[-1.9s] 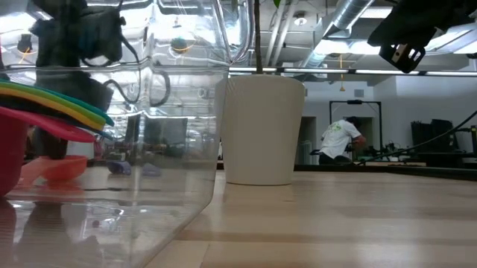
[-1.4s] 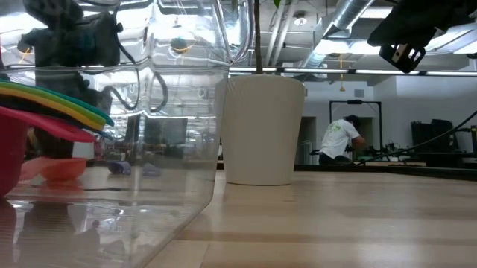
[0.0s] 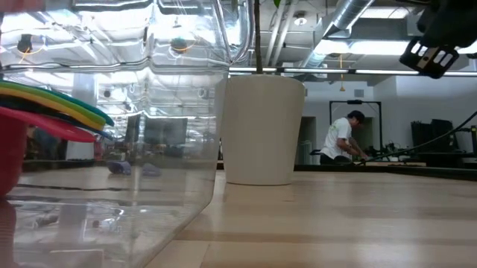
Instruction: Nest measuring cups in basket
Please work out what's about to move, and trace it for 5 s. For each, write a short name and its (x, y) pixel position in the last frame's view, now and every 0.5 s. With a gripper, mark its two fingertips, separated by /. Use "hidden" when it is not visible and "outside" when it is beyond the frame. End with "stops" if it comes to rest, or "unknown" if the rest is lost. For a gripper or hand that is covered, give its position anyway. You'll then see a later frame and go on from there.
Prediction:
orange measuring cup: (15, 2) hidden (6, 30) (12, 36) (9, 57) (1, 73) hidden hidden hidden hidden (22, 83)
robot's right gripper: (422, 42)/(421, 44) (441, 45)/(439, 47) (475, 50)/(472, 52) (476, 55)/(474, 57) outside outside outside outside stops

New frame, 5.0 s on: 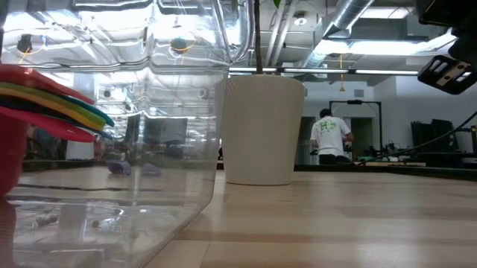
robot's left gripper: outside outside outside outside (17, 123)/(17, 123) (93, 42)/(93, 42) (167, 39)/(167, 39) outside (92, 55)/(92, 55) (124, 119)/(124, 119) (138, 130)/(138, 130)
robot's right gripper: outside outside outside outside outside outside outside outside (437, 81)/(436, 82) (376, 92)/(376, 93) (366, 95)/(366, 96)

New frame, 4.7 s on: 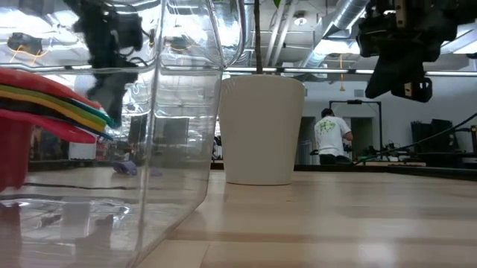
purple measuring cup: (122, 168) (122, 168) (122, 168) (122, 168) (122, 168) (122, 168) (122, 168) (121, 167) (121, 167) (98, 105) (71, 54)
robot's left gripper: (129, 128)/(129, 128) (130, 138)/(130, 138) (143, 143)/(141, 143) (145, 154)/(140, 155) (144, 161)/(139, 163) (149, 162)/(143, 163) (148, 162)/(139, 163) (140, 171)/(132, 173) (132, 174)/(130, 175) (100, 148)/(100, 148) (60, 74)/(60, 74)

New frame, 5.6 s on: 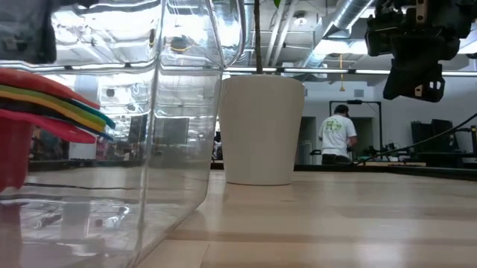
purple measuring cup: (16, 48) (23, 59) (29, 71) (36, 77) (44, 79) (49, 84) (51, 91) stops
pink measuring cup: (16, 144) (15, 144) (14, 143) (11, 142) (8, 140) stops
robot's right gripper: (384, 96)/(384, 97) (390, 94)/(390, 96) (400, 91)/(400, 92) (400, 91)/(400, 92) (400, 91)/(400, 92) (402, 90)/(402, 92) (413, 87)/(413, 89) outside outside outside outside

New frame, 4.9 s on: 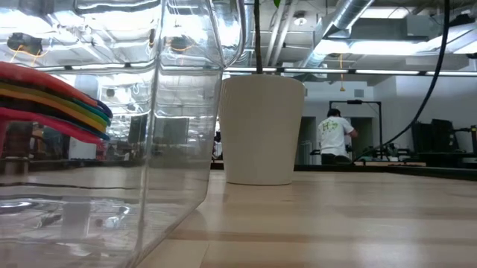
orange measuring cup: (25, 83) (25, 83) (49, 82) (89, 81) (100, 80) (101, 80) (96, 83) (91, 87) (86, 91) (87, 92) (93, 94)
purple measuring cup: (51, 91) (51, 91) (69, 87) (98, 80) (107, 79) (107, 79) (103, 80) (98, 82) (93, 83) (94, 84) (101, 87)
clear plastic basket: (97, 132) (97, 132) (138, 133) (207, 134) (225, 134) (227, 134) (225, 134) (222, 134) stops
pink measuring cup: (6, 138) (6, 138) (24, 142) (55, 148) (64, 149) (64, 149) (60, 150) (54, 151) (48, 153) (49, 153) (52, 149)
blue measuring cup: (18, 121) (18, 121) (36, 121) (65, 121) (73, 121) (74, 121) (70, 123) (66, 127) (61, 130) (62, 130) (66, 128)
yellow measuring cup: (23, 107) (23, 107) (42, 106) (74, 105) (83, 104) (83, 104) (80, 107) (75, 110) (70, 113) (71, 113) (75, 112)
green measuring cup: (25, 100) (25, 100) (45, 98) (78, 95) (87, 95) (88, 95) (84, 97) (80, 101) (75, 104) (76, 105) (81, 105)
teal measuring cup: (30, 95) (30, 95) (49, 93) (82, 88) (90, 87) (91, 87) (88, 90) (84, 93) (80, 97) (81, 97) (86, 99)
robot's right gripper: outside outside outside outside outside outside (175, 47)/(176, 48) (173, 66)/(173, 66) (169, 109)/(170, 110) (162, 67)/(163, 67) (173, 42)/(174, 42)

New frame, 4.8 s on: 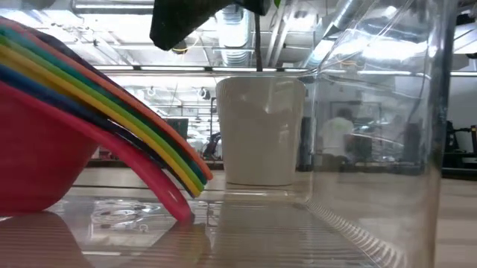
orange measuring cup: (87, 92) (100, 88) (108, 78) (108, 78) (105, 76) (99, 73) (97, 74) (97, 74) (99, 70) (101, 65) (101, 63)
purple measuring cup: (95, 85) (104, 82) (104, 74) (104, 74) (104, 74) hidden hidden hidden hidden (160, 97) (228, 139)
pink measuring cup: (50, 153) (61, 147) (73, 147) (73, 147) (72, 146) (68, 146) (66, 146) stops
blue measuring cup: (63, 130) (72, 123) (81, 117) (81, 117) (79, 116) (76, 115) stops
yellow measuring cup: (72, 113) (83, 106) (93, 98) (93, 98) (91, 96) (88, 94) (86, 95) (86, 96) (86, 94) stops
green measuring cup: (77, 105) (89, 98) (98, 89) (98, 89) (96, 87) (92, 84) (91, 85) (90, 86) (90, 84) stops
teal measuring cup: (81, 98) (93, 92) (101, 83) (101, 83) (99, 81) (95, 78) (93, 79) (93, 79) (93, 76) (94, 74) (94, 72)
robot's left gripper: outside outside outside (30, 43)/(30, 43) (20, 86)/(20, 86) (16, 85)/(16, 85) (27, 22)/(27, 22) (29, 12)/(29, 12) outside outside (8, 6)/(8, 6)
robot's right gripper: (173, 55)/(174, 56) (177, 20)/(178, 20) (177, 17)/(178, 17) (179, 34)/(180, 34) (185, 37)/(187, 38) (166, 47)/(167, 47) (170, 65)/(171, 66) (158, 86)/(159, 86) (161, 111)/(162, 111) (170, 114)/(171, 114) (165, 65)/(166, 66)

